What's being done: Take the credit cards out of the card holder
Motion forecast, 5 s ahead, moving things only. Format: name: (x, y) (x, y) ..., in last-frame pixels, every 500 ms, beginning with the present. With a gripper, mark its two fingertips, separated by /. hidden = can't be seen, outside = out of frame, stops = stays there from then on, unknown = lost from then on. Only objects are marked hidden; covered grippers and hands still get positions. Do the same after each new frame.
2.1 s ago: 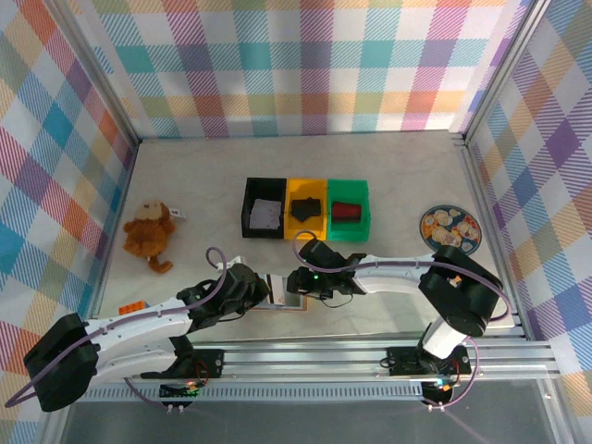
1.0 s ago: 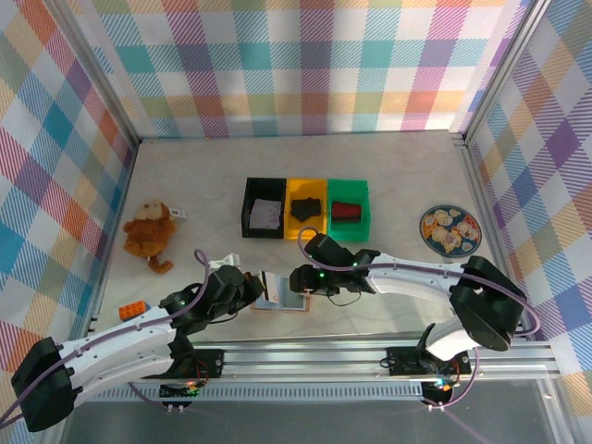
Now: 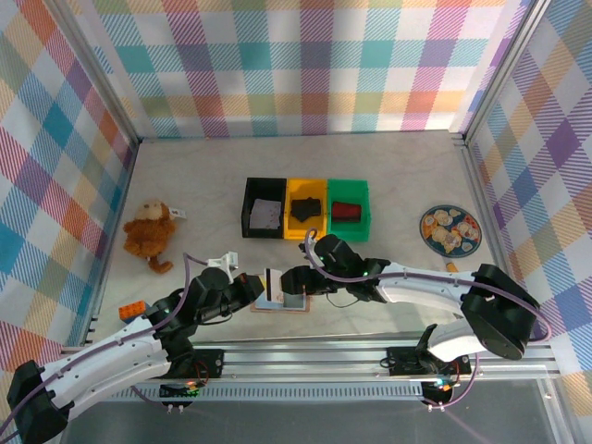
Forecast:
white credit card with black stripe: (273, 286) (273, 285) (272, 284) (273, 284) (274, 284) (278, 281) (293, 274) (308, 256) (306, 261) (304, 265) (295, 253)
robot's left gripper: (265, 280)/(265, 280) (263, 280)/(263, 280) (263, 279)/(263, 279) (264, 278)/(264, 278) (264, 280)/(264, 280) (264, 279)/(264, 279) (254, 285)/(268, 279) (261, 281)/(280, 283) (265, 279)/(283, 290) (269, 274)/(288, 286) (219, 255)/(245, 260)
robot's right gripper: (281, 278)/(294, 278) (277, 279)/(288, 279) (274, 279)/(283, 279) (276, 280)/(284, 280) (281, 279)/(285, 279) (283, 277)/(284, 277) (307, 266)/(308, 266) (316, 244)/(317, 245) (314, 257)/(315, 258) (309, 257)/(310, 257) (305, 241)/(306, 242)

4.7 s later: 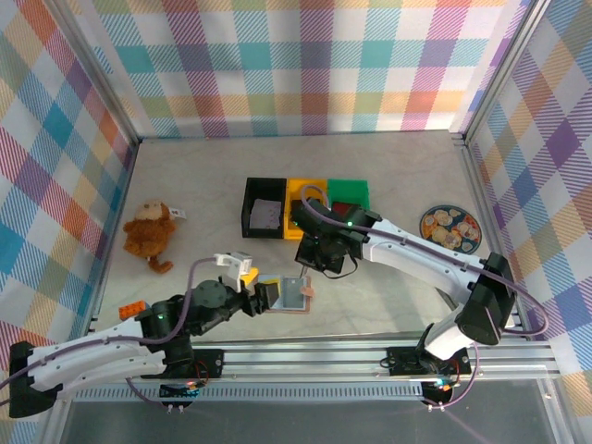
white credit card with black stripe: (303, 267) (289, 246) (273, 231) (268, 214) (262, 204) (259, 204) (261, 213) (262, 230) (258, 232) stops
robot's left gripper: (258, 268)/(278, 279) (197, 256)/(225, 257) (165, 260)/(196, 255) (178, 255)/(216, 253) (189, 245)/(223, 238) (201, 240)/(233, 232) (211, 236)/(240, 231) (229, 237)/(256, 244) (239, 236)/(257, 243) (245, 239)/(256, 244) (247, 243)/(252, 245)
robot's right gripper: (310, 255)/(311, 255) (295, 230)/(296, 231) (285, 222)/(286, 223) (276, 208)/(277, 208) (277, 196)/(277, 197) (271, 198)/(271, 199) (276, 206)/(276, 207) (273, 214)/(273, 214) (266, 220)/(267, 221) (262, 224)/(262, 225) (258, 224)/(259, 225)

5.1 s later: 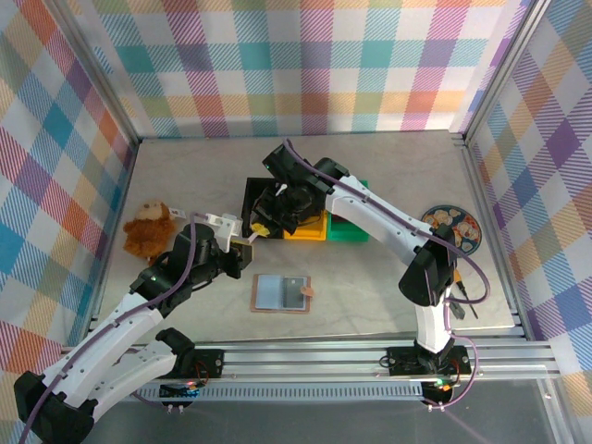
white credit card with black stripe: (254, 234) (253, 231) (253, 230) (258, 225) (255, 224) (252, 222) (250, 221) (248, 219) (247, 219) (246, 219) (258, 221)
robot's left gripper: (248, 243)/(251, 244) (249, 243)/(249, 243) (250, 244)/(250, 244) (257, 238)/(257, 238) (256, 235)/(256, 235) (256, 236)/(256, 236) (253, 232)/(253, 232) (252, 232)/(252, 232) (250, 231)/(250, 231) (248, 229)/(248, 229) (241, 231)/(247, 224)
robot's right gripper: (257, 224)/(258, 224) (245, 218)/(257, 228) (263, 201)/(280, 215) (272, 212)/(283, 222) (271, 221)/(278, 229) (264, 216)/(269, 222) (266, 218)/(271, 224) (262, 215)/(266, 220) (259, 215)/(262, 219) (258, 213)/(258, 214) (268, 213)/(268, 214)

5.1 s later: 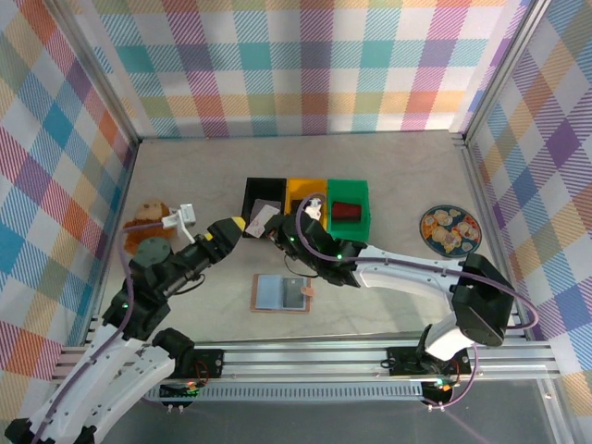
robot's left gripper: (230, 227)/(242, 220) (193, 224)/(224, 220) (193, 234)/(225, 232) (194, 235)/(226, 233) (195, 236)/(227, 234) (197, 236)/(229, 235) (198, 236)/(230, 235) (198, 236)/(230, 235) (198, 236)/(231, 236) (201, 237)/(234, 236) (206, 238)/(239, 238)
robot's right gripper: (273, 215)/(273, 215) (268, 215)/(268, 216) (269, 208)/(269, 209) (272, 203)/(272, 204) (270, 204)/(271, 204) (270, 208)/(270, 209) (268, 205)/(270, 211) (264, 200)/(268, 212) (258, 189)/(266, 209) (253, 162)/(265, 184) (293, 208)/(316, 222)

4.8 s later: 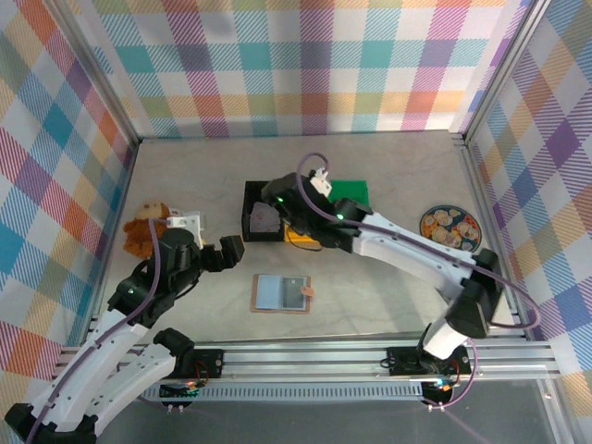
robot's left gripper: (203, 238)/(237, 237) (208, 243)/(241, 240) (214, 262)/(246, 255) (217, 273)/(248, 265) (220, 279)/(251, 271) (226, 289)/(257, 283) (231, 291)/(262, 286) (233, 298)/(264, 293) stops
robot's right gripper: (275, 182)/(293, 200) (307, 246)/(337, 255) (302, 273)/(335, 275) (291, 277)/(316, 277) (277, 287)/(298, 287) (279, 286)/(298, 288) (287, 286)/(304, 288) (292, 287)/(307, 289) (295, 287)/(308, 289) (294, 286)/(306, 289) (287, 285)/(300, 287)

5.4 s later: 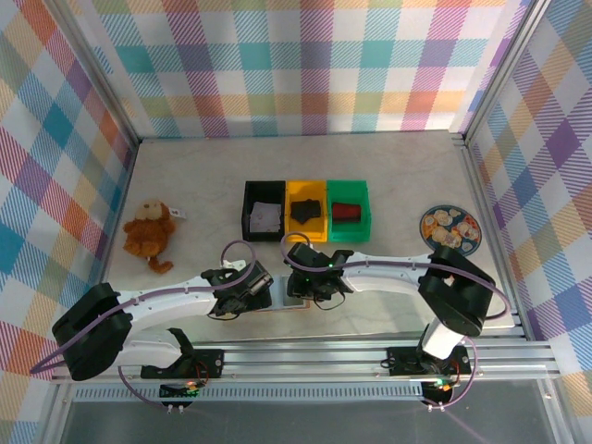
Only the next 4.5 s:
robot's right gripper: (295, 283)/(308, 285) (296, 285)/(308, 287) (301, 287)/(310, 288) (298, 285)/(306, 286) (297, 285)/(302, 286) (291, 282)/(295, 282) (283, 281)/(288, 281) stops

